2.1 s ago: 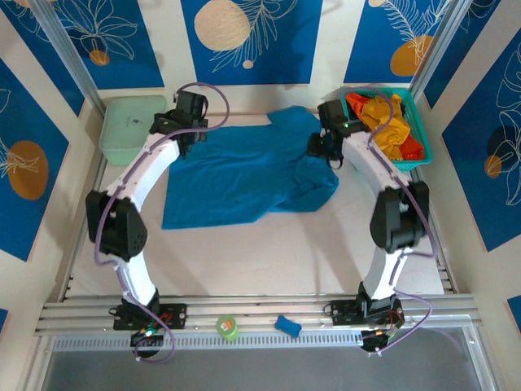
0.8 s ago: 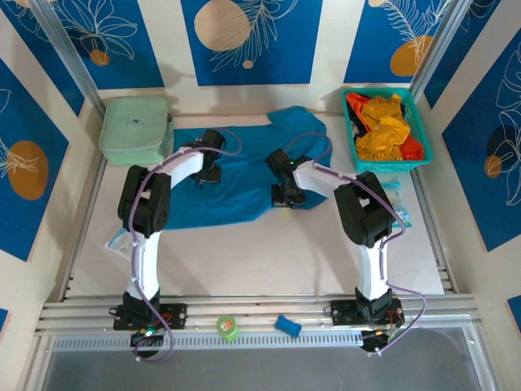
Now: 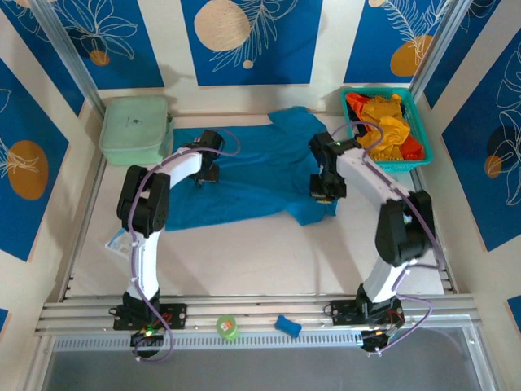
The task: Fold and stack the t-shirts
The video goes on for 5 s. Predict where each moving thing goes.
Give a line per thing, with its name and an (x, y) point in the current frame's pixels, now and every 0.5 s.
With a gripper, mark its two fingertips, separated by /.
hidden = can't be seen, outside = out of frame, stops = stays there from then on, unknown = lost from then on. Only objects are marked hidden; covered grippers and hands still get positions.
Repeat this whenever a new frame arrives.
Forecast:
robot's left gripper: (186, 175)/(208, 178) (185, 176)/(207, 179) (194, 167)/(220, 172) (194, 170)/(220, 176) stops
robot's right gripper: (323, 201)/(325, 201) (273, 163)/(282, 163) (295, 177)/(308, 181) (291, 177)/(296, 178) (261, 163)/(266, 165) (265, 176)/(275, 178) (270, 185)/(279, 190) (271, 181)/(278, 186) (273, 175)/(277, 178) (274, 176)/(274, 176) (289, 180)/(289, 180)

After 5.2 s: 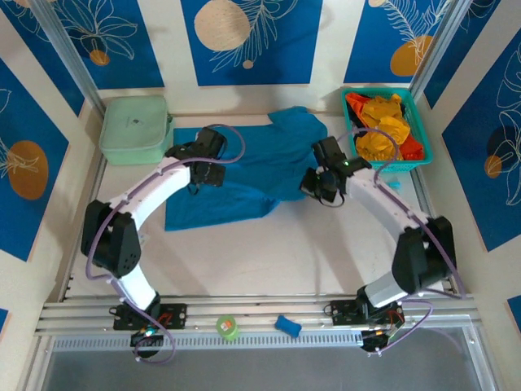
blue t-shirt: (250, 169) (256, 183) (259, 191) (259, 191) (259, 195) (261, 203) (261, 203) (260, 196) (260, 188) (259, 180) (259, 180)
robot's left gripper: (187, 171)/(214, 176) (177, 190)/(204, 196) (174, 198)/(200, 204) (173, 207)/(196, 211) (168, 216)/(192, 219) (168, 222)/(193, 223) (161, 209)/(186, 209) (172, 227)/(188, 228) (173, 207)/(187, 209) (174, 182)/(189, 184) (192, 152)/(204, 153)
robot's right gripper: (307, 192)/(308, 192) (336, 255)/(336, 255) (337, 244)/(348, 249) (342, 206)/(342, 206) (346, 211)/(346, 211) (351, 225)/(351, 225) (335, 223)/(335, 223) (332, 244)/(332, 244) (330, 210)/(331, 210) (329, 192)/(329, 192) (314, 149)/(314, 149)

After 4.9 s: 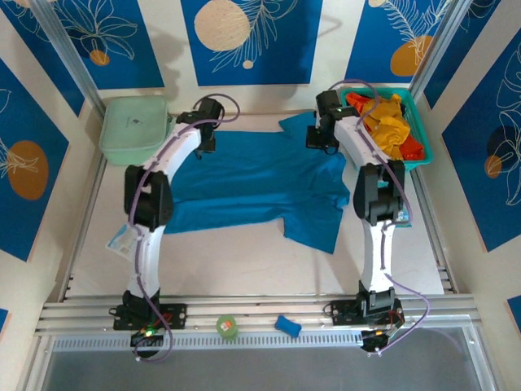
blue t-shirt: (259, 180) (259, 180) (260, 187) (262, 193) (263, 200) stops
robot's left gripper: (188, 145)/(201, 146) (192, 151)/(203, 153) (186, 185)/(194, 187) (197, 198)/(206, 199) (174, 153)/(185, 153) (174, 160)/(185, 161) (174, 160)/(185, 161) (182, 159)/(187, 160) (185, 162)/(186, 162) (185, 148)/(186, 148) (185, 156)/(186, 156)
robot's right gripper: (316, 146)/(317, 146) (314, 154)/(314, 154) (317, 170)/(317, 170) (320, 173)/(320, 173) (318, 168)/(318, 168) (315, 189)/(315, 189) (312, 191)/(313, 191) (308, 193)/(308, 193) (310, 162)/(323, 162) (318, 156)/(327, 156) (318, 163)/(319, 163)

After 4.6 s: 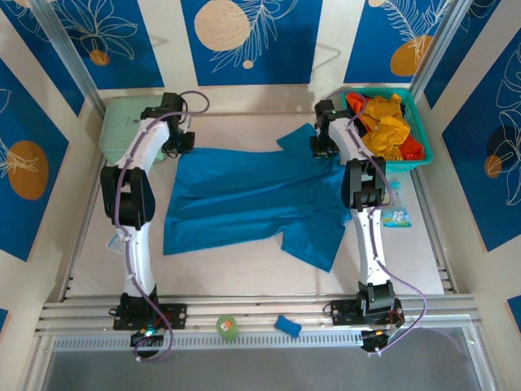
blue t-shirt: (263, 198) (262, 201) (261, 202) (259, 204) (258, 204) (258, 204) (260, 186) (261, 162) (261, 172) (248, 199) (254, 190)
robot's left gripper: (186, 152)/(186, 152) (184, 156)/(185, 156) (184, 154)/(184, 154) (183, 155)/(184, 155) (183, 153)/(183, 153) (183, 153)/(184, 153) (184, 148)/(185, 148) (147, 96)/(148, 96) (91, 133)/(91, 133) (58, 134)/(59, 134) (117, 103)/(118, 103)
robot's right gripper: (319, 157)/(326, 156) (316, 168)/(316, 168) (292, 188)/(297, 188) (314, 157)/(325, 159) (316, 165)/(327, 167) (318, 163)/(322, 164) (319, 155)/(319, 155) (358, 96)/(358, 96) (438, 125)/(438, 125) (464, 133)/(464, 133) (384, 70)/(385, 70)

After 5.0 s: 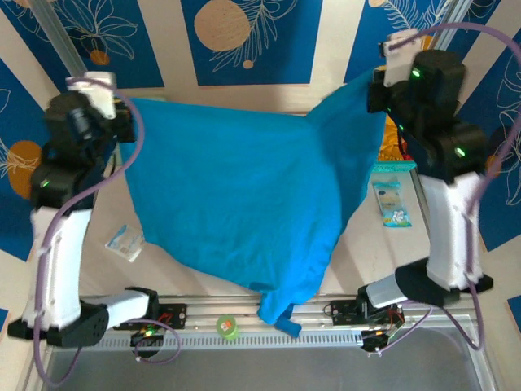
blue t-shirt: (254, 190) (258, 199) (258, 198) (256, 205) (256, 215) stops
robot's left gripper: (116, 102)/(117, 102) (178, 134)/(179, 134) (182, 125)/(183, 125) (175, 141)/(175, 141) (171, 146)/(171, 146) (176, 158)/(176, 158) (161, 154)/(183, 154) (170, 146)/(181, 147) (186, 158)/(188, 159) (182, 168)/(184, 169) (184, 149)/(187, 149)
robot's right gripper: (385, 70)/(386, 70) (345, 112)/(345, 112) (336, 118)/(337, 118) (338, 142)/(338, 142) (333, 174)/(333, 174) (326, 197)/(326, 197) (322, 225)/(331, 227) (332, 197)/(339, 200) (333, 173)/(333, 173) (335, 169)/(335, 169) (335, 175)/(336, 175)

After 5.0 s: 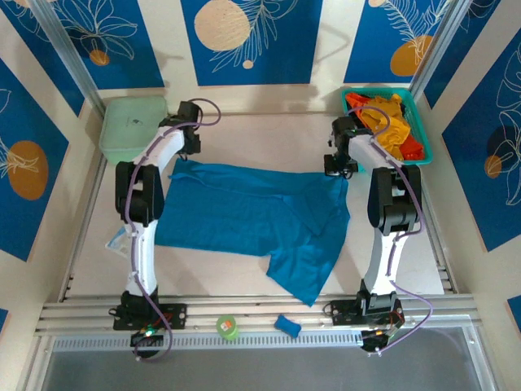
blue t-shirt: (255, 219) (257, 218) (261, 208) stops
robot's left gripper: (184, 150)/(187, 150) (187, 162)/(189, 162) (181, 162)/(183, 162) (175, 134)/(187, 134) (166, 137)/(181, 137) (159, 141)/(174, 141) (161, 142)/(175, 142) (163, 144)/(177, 144) (163, 155)/(180, 155) (150, 217)/(164, 213) (159, 247)/(168, 241)
robot's right gripper: (335, 175)/(335, 175) (332, 178)/(332, 178) (335, 165)/(335, 165) (321, 167)/(331, 166) (301, 189)/(311, 188) (300, 183)/(312, 182) (300, 183)/(309, 182) (302, 182)/(302, 182) (281, 198)/(290, 198) (294, 189)/(303, 189) (304, 196)/(313, 197)

